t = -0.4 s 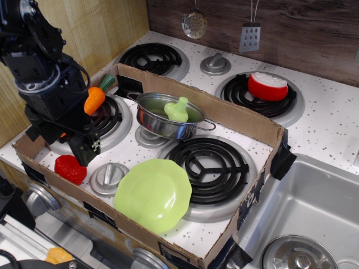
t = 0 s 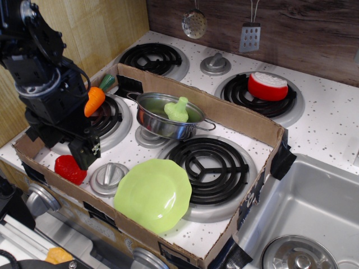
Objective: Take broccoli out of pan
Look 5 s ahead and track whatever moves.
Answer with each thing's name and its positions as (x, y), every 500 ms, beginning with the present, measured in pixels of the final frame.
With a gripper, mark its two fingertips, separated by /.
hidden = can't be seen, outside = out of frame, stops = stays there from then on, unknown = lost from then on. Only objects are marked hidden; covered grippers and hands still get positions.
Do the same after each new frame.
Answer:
green toy broccoli: (177, 111) (177, 111) (177, 111) (177, 111) (177, 111) (177, 111) (177, 111) (177, 111) (176, 111) (169, 109) (160, 85)
black robot gripper: (52, 146)/(85, 168) (77, 131)/(113, 146) (103, 115)/(140, 125) (128, 100)/(168, 103) (138, 102)/(178, 105) (145, 110)/(185, 113) (151, 118)/(191, 120) (153, 120)/(193, 122) (159, 119)/(190, 122) (152, 115)/(183, 119) (141, 91)/(175, 96)

